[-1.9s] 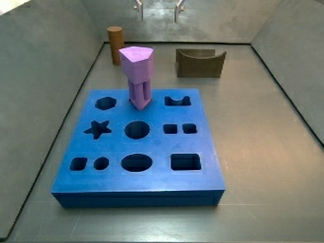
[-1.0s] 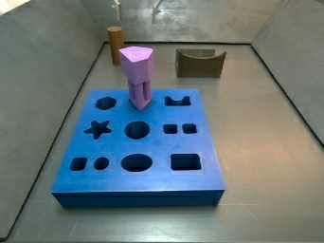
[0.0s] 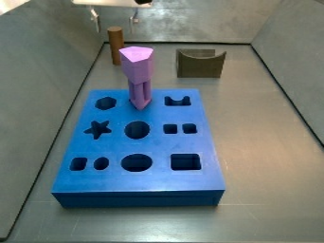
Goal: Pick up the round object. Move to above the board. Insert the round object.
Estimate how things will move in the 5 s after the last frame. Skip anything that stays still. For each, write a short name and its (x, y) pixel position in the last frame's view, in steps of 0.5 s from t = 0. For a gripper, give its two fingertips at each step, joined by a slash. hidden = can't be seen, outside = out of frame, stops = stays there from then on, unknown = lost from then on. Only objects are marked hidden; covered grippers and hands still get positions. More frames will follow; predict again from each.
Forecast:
brown cylinder: (117, 46) (117, 46) (116, 46) (116, 45) (109, 44) (100, 37) (93, 21) (88, 4) (84, 0) stops
gripper: (131, 34)/(102, 33) (131, 40)/(103, 39) (124, 39)/(111, 38) (124, 39)/(111, 39) (116, 40)/(103, 39) (108, 31)/(93, 30) (102, 13)/(86, 12) outside outside stops

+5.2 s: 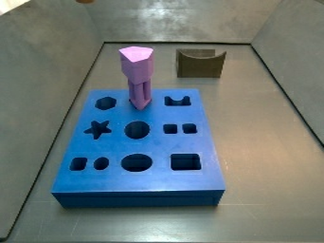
brown cylinder: (83, 0) (83, 0) (83, 0) (85, 0) (100, 0) (136, 0) (162, 4) (156, 25) (149, 61) (142, 96) (138, 102)
gripper: outside outside outside outside outside outside outside (176, 2)/outside (161, 53)/(132, 50) (158, 87)/(132, 84) (156, 97)/(132, 94)

